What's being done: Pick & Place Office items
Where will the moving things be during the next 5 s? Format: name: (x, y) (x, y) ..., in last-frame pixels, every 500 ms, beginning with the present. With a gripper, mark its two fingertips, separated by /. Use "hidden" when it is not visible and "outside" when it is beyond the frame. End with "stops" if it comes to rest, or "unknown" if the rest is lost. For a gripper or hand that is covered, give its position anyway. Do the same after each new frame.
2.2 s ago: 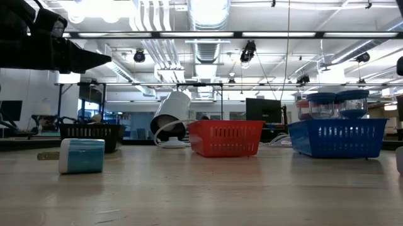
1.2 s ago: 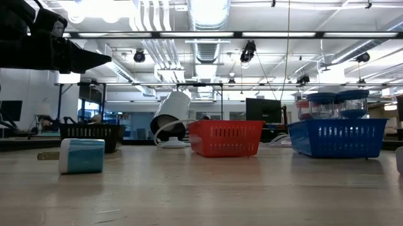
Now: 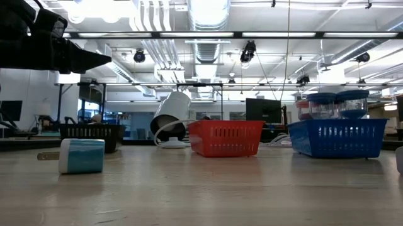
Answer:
white power adapter: (402, 161) (393, 160) (390, 160) stops
robot's right gripper: outside outside outside outside outside outside outside/(326, 12) outside/(326, 11) outside/(305, 7) (254, 20)/(257, 26) (206, 82)/(209, 85)

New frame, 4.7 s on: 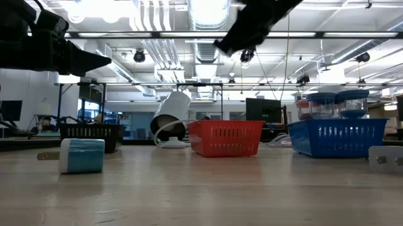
robot's left gripper: (110, 62)/(110, 62) (110, 62)/(110, 62) (110, 62)/(110, 62) (110, 63)/(110, 63) (110, 63)/(110, 63) (110, 63)/(110, 63) (110, 66)/(110, 66) (110, 67)/(110, 67) (110, 68)/(110, 68) (109, 74)/(109, 74) (98, 18)/(98, 18)
robot's right gripper: (224, 45)/(227, 50) (206, 100)/(208, 102) (207, 108)/(206, 111) (204, 125)/(204, 125) (208, 121)/(207, 122) (210, 88)/(208, 93) (226, 33)/(224, 38) (268, 1)/(268, 1) (295, 3)/(295, 3) (305, 20)/(305, 20) (307, 20)/(307, 20)

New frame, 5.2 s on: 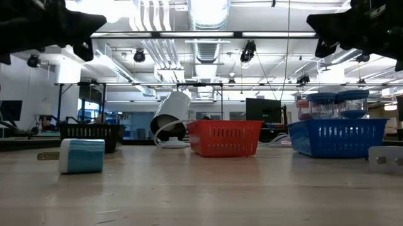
teal and white USB charger: (79, 156) (79, 156) (79, 156) (79, 156) (79, 156) (81, 152) (83, 148) (85, 144) (117, 35) (108, 36) (102, 52)
robot's left gripper: (104, 19)/(104, 19) (126, 6)/(126, 6) (120, 3)/(120, 3) (106, 64)/(101, 56) (93, 112)/(66, 91) (96, 153)/(70, 152) (96, 153)/(78, 153) (91, 144)/(78, 143) (130, 18)/(122, 10) (109, 33)/(106, 28) (101, 50)/(99, 45)

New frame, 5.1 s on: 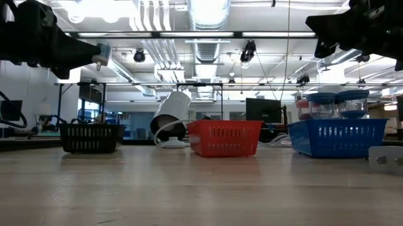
teal and white USB charger: (102, 55) (103, 46) (104, 47) (105, 83) (106, 120) (106, 127) stops
robot's left gripper: (101, 53)/(100, 49) (101, 52)/(100, 48) (105, 44)/(106, 41) (111, 91)/(112, 91) (107, 116)/(108, 118) (105, 124)/(106, 127) (118, 99)/(119, 100) (119, 28)/(117, 26) (104, 51)/(104, 51) (105, 59)/(105, 59) (104, 51)/(103, 51)
robot's right gripper: (306, 21)/(306, 21) (306, 20)/(306, 21) (306, 20)/(306, 20) (306, 21)/(306, 21) (306, 21)/(306, 21) (306, 21)/(306, 21) (306, 21)/(306, 21) (306, 21)/(306, 21) (307, 17)/(307, 17) (306, 2)/(305, 2) (325, 1)/(325, 1)

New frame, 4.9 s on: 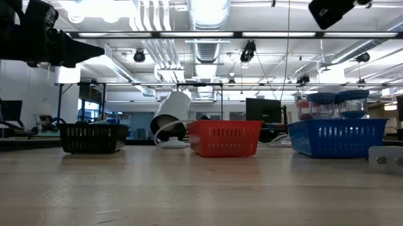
white power adapter: (390, 160) (390, 160) (390, 160) (390, 160) (390, 160) (366, 114) (332, 44) hidden hidden hidden (311, 5)
robot's left gripper: (104, 52)/(103, 52) (104, 50)/(103, 50) (104, 50)/(103, 50) (104, 51)/(103, 50) (104, 51)/(103, 50) (103, 51)/(103, 50) (103, 51)/(103, 50) (103, 51)/(103, 50) (104, 51)/(103, 51) (104, 49)/(103, 49) (103, 17)/(102, 17)
robot's right gripper: (315, 7)/(315, 7) (335, 29)/(330, 33) (367, 57)/(334, 70) outside/(366, 134) outside/(376, 157) outside/(370, 141) outside/(294, 4) outside outside/(322, 6) (332, 7)/(321, 16) outside/(291, 7)

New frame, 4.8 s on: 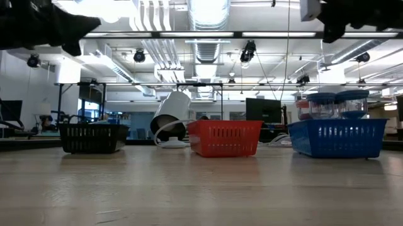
white power adapter: (311, 5) hidden hidden hidden hidden hidden hidden hidden hidden (107, 19) (97, 36)
robot's left gripper: (100, 24)/(100, 24) (122, 16)/(121, 14) outside outside outside outside outside outside outside (117, 33)/(111, 25) (106, 44)/(101, 37)
robot's right gripper: outside/(308, 7) outside outside outside outside outside outside outside outside (301, 11)/(301, 12) (310, 32)/(310, 32)

